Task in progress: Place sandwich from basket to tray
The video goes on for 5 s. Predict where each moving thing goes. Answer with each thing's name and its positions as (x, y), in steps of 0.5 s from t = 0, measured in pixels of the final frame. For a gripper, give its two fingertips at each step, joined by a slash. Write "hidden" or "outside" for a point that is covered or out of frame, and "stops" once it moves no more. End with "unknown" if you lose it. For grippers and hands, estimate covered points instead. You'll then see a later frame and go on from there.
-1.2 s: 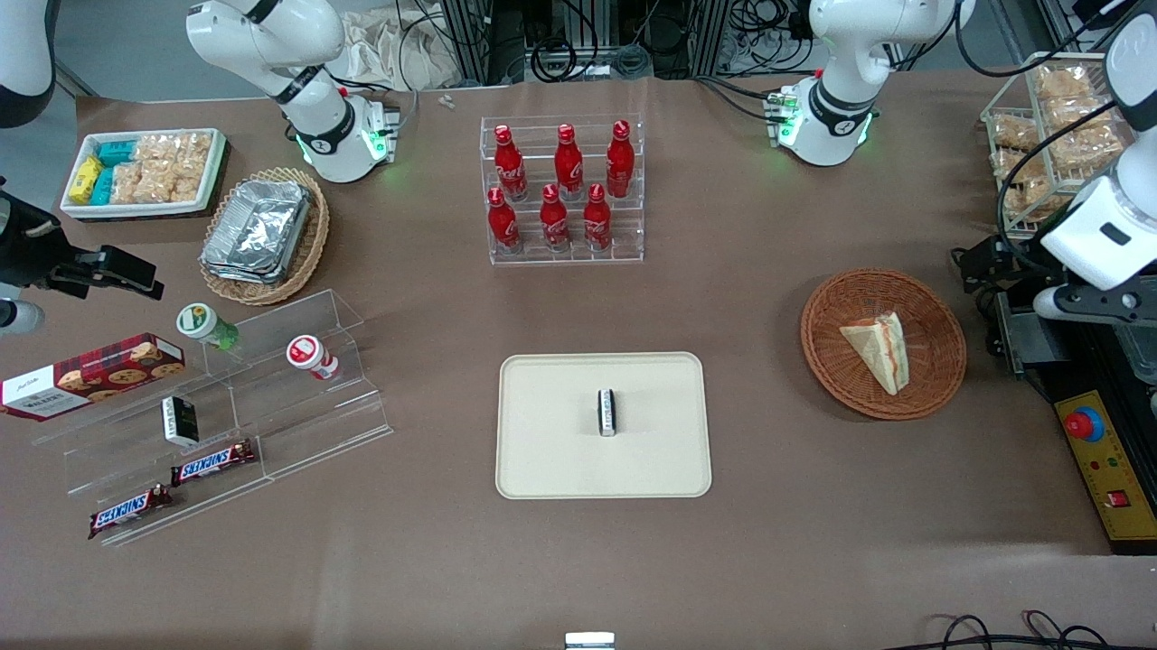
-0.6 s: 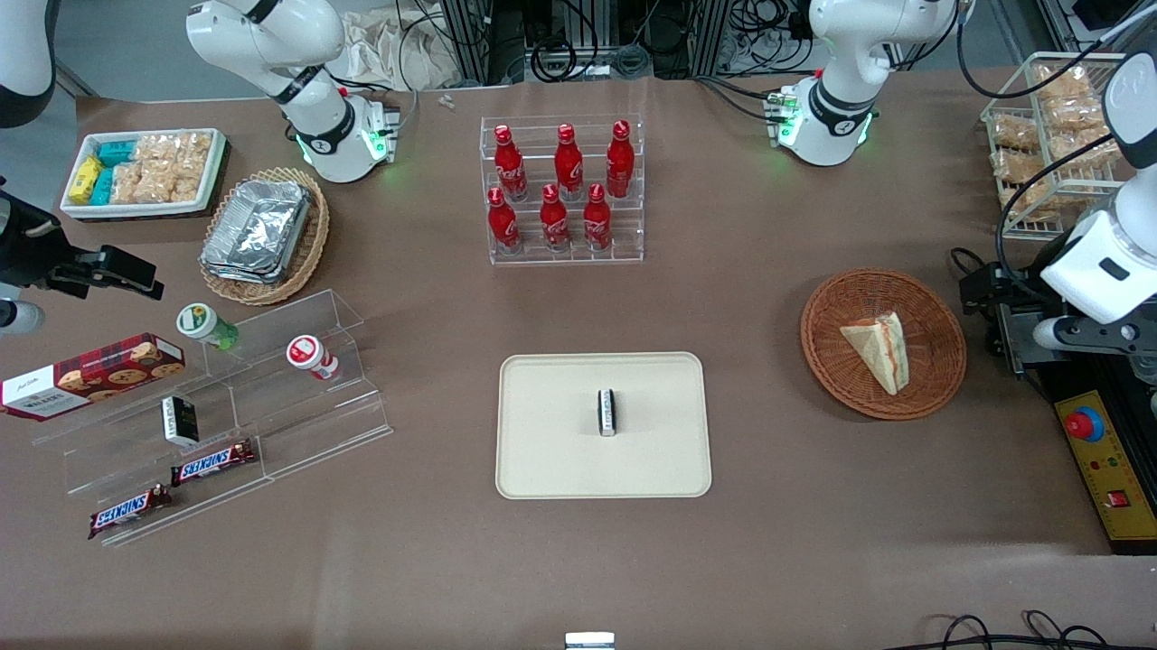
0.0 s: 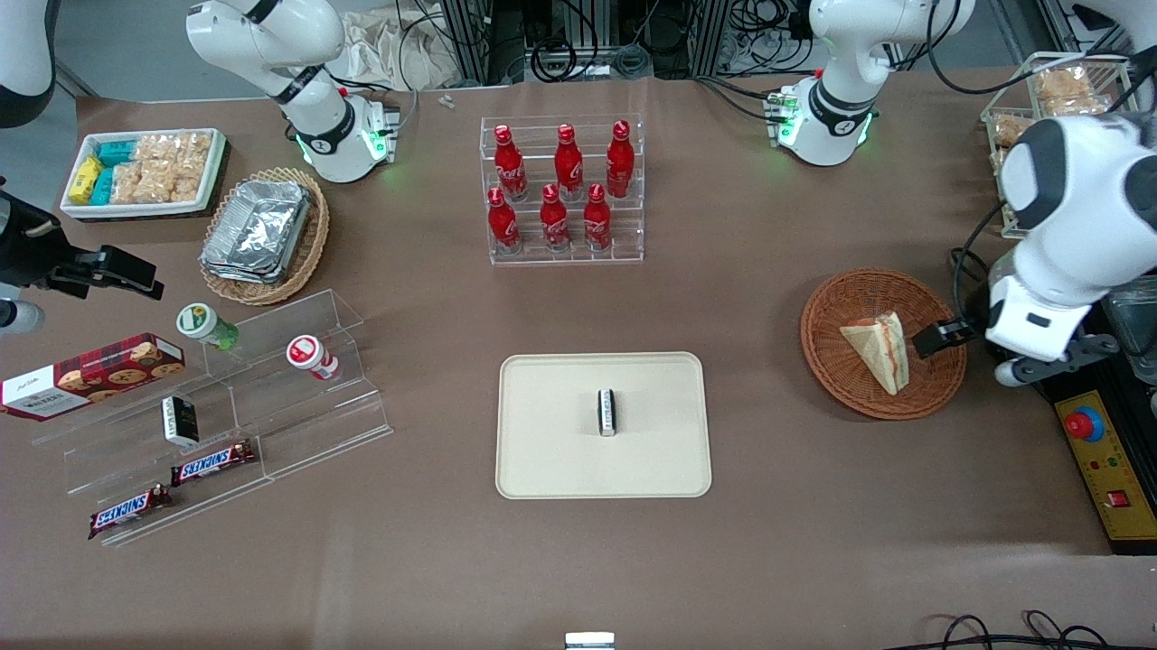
triangular wrapped sandwich: (880, 348) (880, 348) (880, 348) (880, 349) (882, 355) (916, 346) (897, 331) (776, 363) (685, 419) (684, 421) (676, 421)
gripper: (921, 355)/(976, 337) (880, 349)/(922, 323) (867, 348)/(905, 321) (855, 350)/(892, 323) (861, 347)/(878, 334) (895, 339)/(903, 332) (939, 301)/(951, 295) (742, 352)/(754, 350) (676, 400)/(687, 398) (677, 404)/(687, 403) (659, 406)/(700, 402)

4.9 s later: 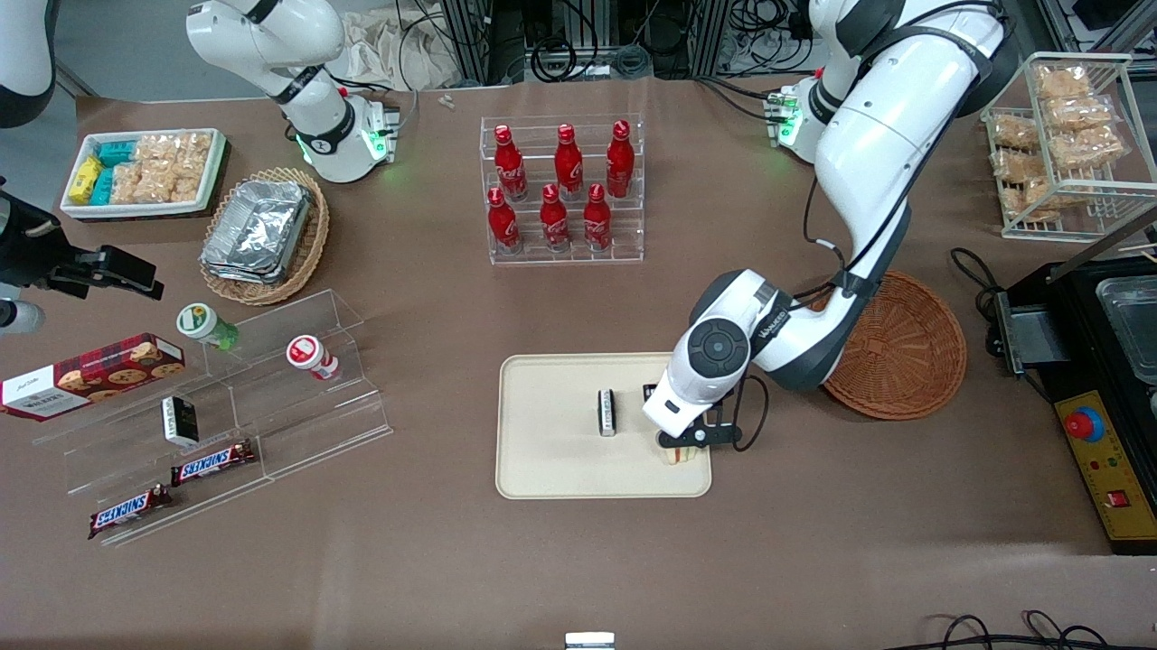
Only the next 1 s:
gripper: (661, 404)/(697, 401) (686, 412)/(740, 400) (873, 376)/(940, 369)

